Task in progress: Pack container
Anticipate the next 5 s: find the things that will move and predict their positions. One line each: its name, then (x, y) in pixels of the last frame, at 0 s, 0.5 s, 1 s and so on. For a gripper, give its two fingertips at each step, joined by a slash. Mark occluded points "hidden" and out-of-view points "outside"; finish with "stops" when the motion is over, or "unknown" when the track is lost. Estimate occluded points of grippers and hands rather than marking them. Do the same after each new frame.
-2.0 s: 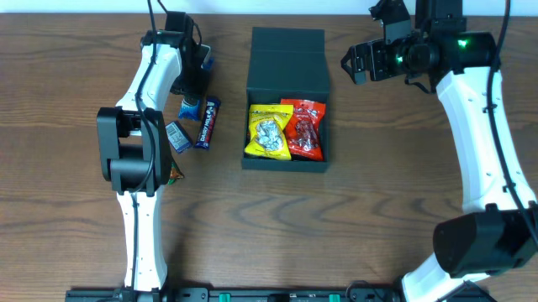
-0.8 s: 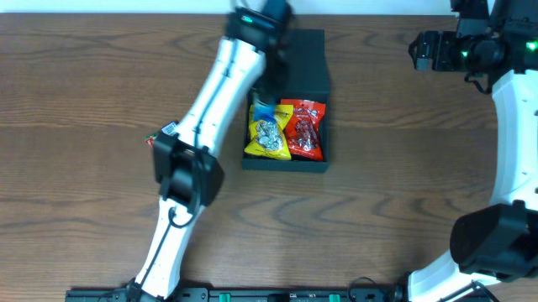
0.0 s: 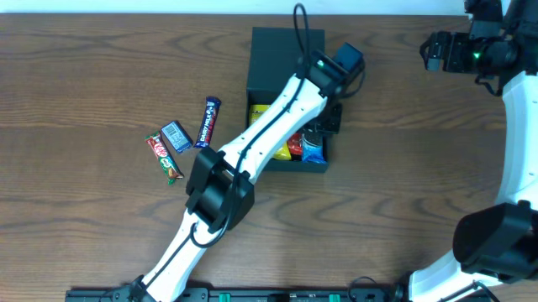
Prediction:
robot's left gripper: (309, 129)/(323, 131) (311, 132)/(325, 135) (312, 127)/(326, 130) (296, 123)/(333, 130) (242, 51)/(243, 51) (224, 67)/(225, 66) (230, 65)/(230, 65) (241, 70)/(242, 70) stops
robot's right gripper: (422, 49)/(465, 52) (422, 49)/(465, 52) (421, 49)/(464, 53) (424, 49)/(460, 52) (409, 77)/(409, 77) (332, 146)/(332, 146) (320, 163)/(320, 163) (314, 156)/(314, 156) (317, 148)/(317, 148) (316, 156)/(316, 156) (317, 128)/(317, 128)

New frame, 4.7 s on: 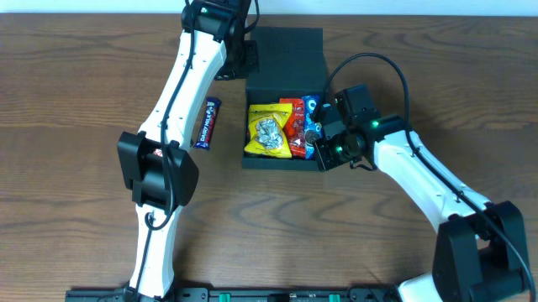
Dairy Milk chocolate bar: (208, 122) (208, 122) (208, 122) (208, 122) (208, 122) (208, 122) (208, 122) (208, 122) (208, 122) (218, 97) (256, 101)
robot's left gripper: (243, 71)/(244, 71) (223, 74)/(224, 74) (203, 92)/(204, 92) (200, 110)/(208, 110) (202, 121)/(224, 123) (201, 113)/(224, 116) (201, 117)/(222, 119) (202, 121)/(222, 123) (207, 121)/(216, 122) (207, 89)/(216, 90) (276, 102)/(286, 104)
robot's right gripper: (316, 156)/(316, 156) (342, 98)/(342, 98) (404, 79)/(404, 79) (409, 72)/(411, 72) (408, 75)/(411, 75) (408, 75)/(410, 75) (407, 77)/(410, 77) (407, 78)/(410, 78) (407, 78)/(410, 78) (408, 75)/(410, 75) (434, 73)/(437, 73)

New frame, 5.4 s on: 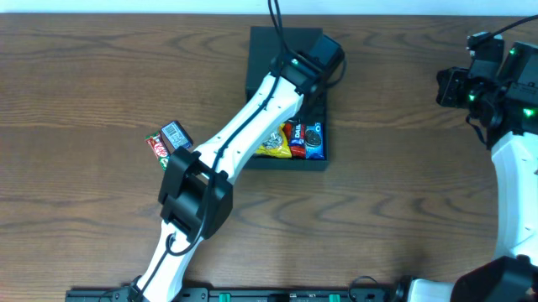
robot's left gripper: (297, 115)/(307, 116) (295, 122)/(307, 123) (275, 106)/(294, 107) (161, 92)/(182, 86) (178, 130)/(198, 123) (176, 142)/(195, 134) (171, 139)/(194, 127) (166, 144)/(187, 134) (160, 158)/(184, 146) (157, 161)/(179, 148) (154, 162)/(174, 150)

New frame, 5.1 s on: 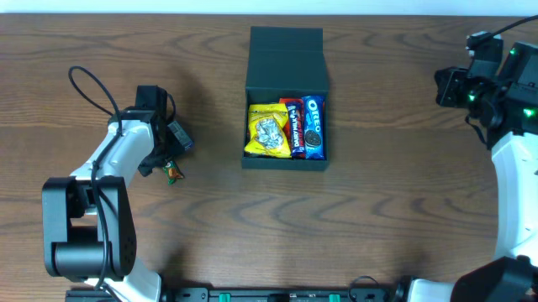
red and green KitKat bar: (164, 158) (165, 157) (166, 156) (166, 156) (218, 122) (259, 101) (270, 112) (280, 122) stops
robot's left gripper: (154, 162)/(174, 150) (160, 161)/(180, 149) (166, 159)/(176, 153) (168, 159)/(175, 155) (184, 89)/(191, 87) (279, 108)/(285, 109) (285, 122)/(291, 122) (280, 124)/(296, 125) (251, 95)/(272, 94) (173, 134)/(195, 126) (174, 134)/(198, 123)

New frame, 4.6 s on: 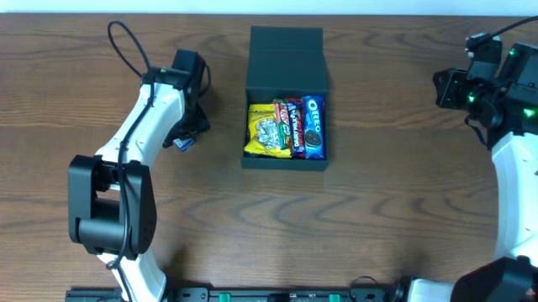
small blue packet with barcode: (179, 135) (179, 135) (179, 136) (179, 136) hidden hidden hidden (261, 124) stops
robot's left gripper: (172, 137)/(196, 128) (175, 137)/(199, 127) (170, 142)/(191, 130) (177, 142)/(193, 133) (180, 140)/(192, 133) (229, 83)/(243, 81) (261, 114)/(276, 112) (252, 125)/(281, 122) (233, 54)/(233, 53) (241, 80)/(242, 80) (247, 73)/(248, 73)
robot's right gripper: (435, 76)/(440, 77) (434, 79)/(439, 80) (434, 79)/(439, 79) (434, 79)/(439, 80) (434, 79)/(439, 80) (434, 78)/(440, 79) (434, 78)/(439, 79) (434, 79)/(439, 79) (412, 81)/(412, 81) (348, 76)/(348, 76) (328, 87)/(328, 87)

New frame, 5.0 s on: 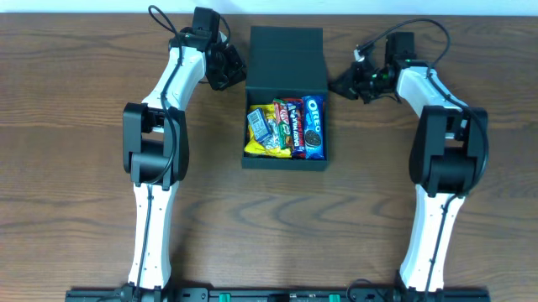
dark green box with hinged lid: (286, 99) (286, 96) (288, 82) (290, 82) (290, 90) (286, 115) (283, 132) (284, 126) stops
robot's left gripper: (247, 73)/(248, 73) (250, 63)/(251, 63) (256, 42)/(257, 42) (261, 24)/(261, 24) (255, 43)/(255, 43) (249, 52)/(249, 52) (250, 48)/(251, 48) (207, 18)/(213, 20) (170, 4)/(220, 26) (169, 4)/(220, 26) (149, 6)/(204, 26)
robot's right gripper: (328, 87)/(328, 87) (315, 79)/(315, 79) (316, 64)/(316, 64) (317, 38)/(317, 38) (315, 39)/(315, 39) (326, 62)/(326, 62) (333, 76)/(333, 76) (361, 56)/(388, 46) (355, 60)/(400, 42) stops

